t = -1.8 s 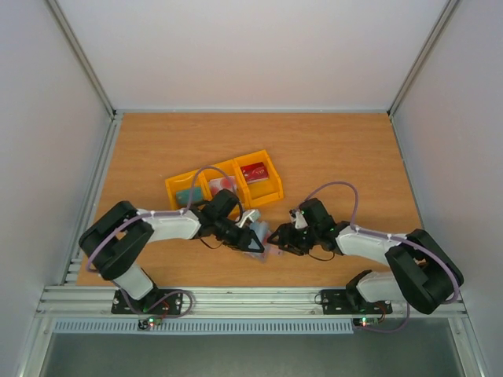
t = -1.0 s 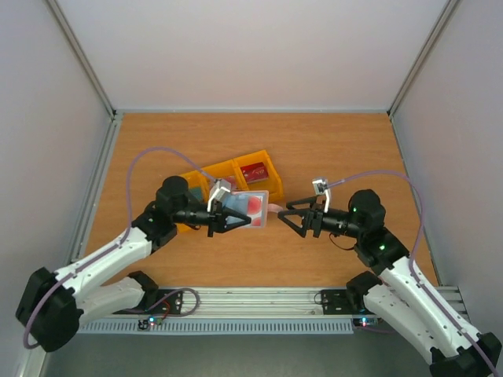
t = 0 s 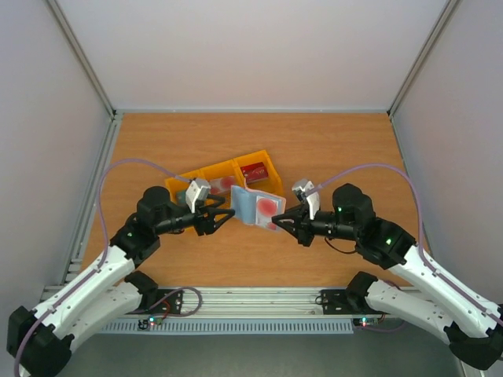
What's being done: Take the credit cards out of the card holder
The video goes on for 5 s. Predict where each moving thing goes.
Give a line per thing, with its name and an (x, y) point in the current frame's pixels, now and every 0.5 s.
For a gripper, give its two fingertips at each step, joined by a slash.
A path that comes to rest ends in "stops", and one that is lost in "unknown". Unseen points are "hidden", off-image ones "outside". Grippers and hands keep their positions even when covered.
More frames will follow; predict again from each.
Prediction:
pink card holder with clear sleeves: (258, 208) (260, 192) (246, 200) (238, 210) (238, 212) (237, 212) (237, 211) (238, 211) (238, 211) (240, 211) (245, 209)
white card with red circles: (266, 213) (269, 196) (257, 203) (250, 214) (249, 217) (247, 217) (247, 215) (248, 213) (247, 214) (248, 214) (252, 212)
robot's left gripper: (225, 199)/(233, 212) (230, 201)/(233, 215) (242, 207)/(244, 214) (238, 212)/(239, 220) (238, 215)/(238, 224) (237, 212)/(238, 218) (235, 204)/(235, 208) (237, 215)/(237, 215) (236, 216)/(236, 216) stops
robot's right gripper: (274, 219)/(275, 216) (286, 194)/(289, 193) (256, 212)/(257, 210) (255, 222)/(255, 218) (256, 225)/(256, 221) (256, 217)/(256, 214) (248, 212)/(248, 209) (255, 214)/(255, 207) (261, 216)/(261, 206) (265, 214)/(265, 211) (268, 213)/(268, 210)

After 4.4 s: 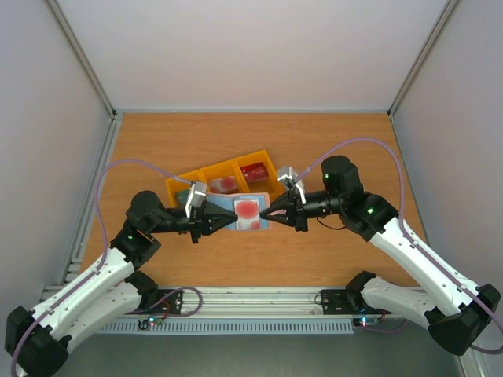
pink card holder with clear sleeves: (238, 212) (244, 209) (246, 206) (245, 205) (243, 204) (243, 204) (244, 205) (245, 204) (246, 205) (246, 205) (242, 203)
robot's left gripper: (236, 216)/(236, 216) (235, 217)/(235, 217) (239, 214)/(239, 226) (242, 209)/(241, 226) (241, 206)/(240, 223) (239, 203)/(239, 220) (246, 209)/(244, 227) (241, 200)/(242, 215) (248, 209)/(249, 222) (243, 203)/(243, 216) (243, 206)/(242, 216)
robot's right gripper: (262, 214)/(262, 211) (266, 214)/(266, 211) (268, 211)/(267, 208) (265, 211)/(264, 209) (262, 206)/(262, 204) (265, 208)/(265, 205) (264, 209)/(264, 206) (266, 210)/(266, 207) (267, 210)/(266, 207) (266, 208)/(265, 205) (261, 201)/(261, 198)

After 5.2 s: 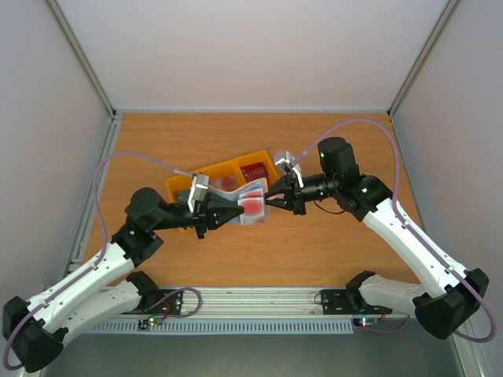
pink card holder with clear sleeves: (239, 202) (242, 204) (245, 214) (248, 234) (248, 239) (251, 243) (250, 240) (249, 238) (248, 237) (247, 236) (247, 232)
white card with red circles: (251, 210) (247, 209) (248, 218) (254, 237) (255, 243) (257, 245) (256, 244) (255, 242) (254, 239) stops
robot's left gripper: (243, 208)/(243, 209) (235, 202)/(235, 202) (237, 206)/(237, 206) (247, 231)/(247, 232) (247, 236)/(247, 236) (246, 234)/(246, 237) (246, 234)/(247, 239) (246, 237)/(246, 237) (245, 235)/(245, 235) (245, 235)/(245, 235) (244, 231)/(244, 231)
robot's right gripper: (260, 199)/(260, 197) (272, 201)/(272, 199) (263, 217)/(262, 202) (259, 227)/(260, 225) (261, 231)/(261, 229) (263, 234)/(263, 232) (262, 235)/(262, 233) (261, 231)/(261, 229) (262, 235)/(261, 230) (264, 234)/(264, 232) (264, 230)/(264, 228)

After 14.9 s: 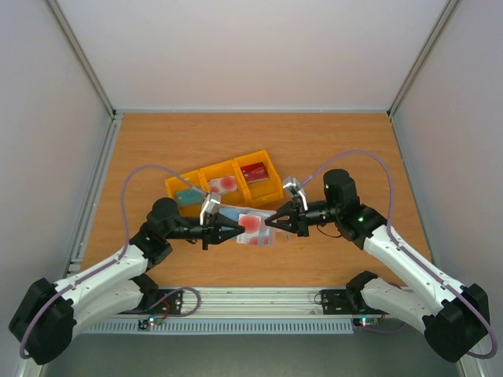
pink card holder with clear sleeves: (247, 225) (257, 247) (263, 258) stops
white card with red circles: (249, 229) (232, 215) (226, 213) (229, 220) (230, 220) (233, 196) (223, 189) stops
robot's left gripper: (243, 228)/(243, 228) (220, 207)/(220, 207) (221, 212)/(221, 212) (225, 220)/(225, 220) (225, 222)/(225, 223) (178, 184)/(203, 195) (139, 193)/(170, 196) (139, 196)/(169, 200) (143, 197)/(172, 201) (144, 197)/(174, 202) (155, 196)/(183, 204)
robot's right gripper: (266, 222)/(266, 220) (278, 243)/(279, 242) (287, 238)/(297, 237) (244, 236)/(250, 216) (232, 226)/(233, 220) (234, 196)/(235, 196) (225, 182)/(226, 182) (222, 183)/(223, 183) (218, 183)/(220, 184) (211, 176)/(231, 187) (221, 171)/(248, 163)

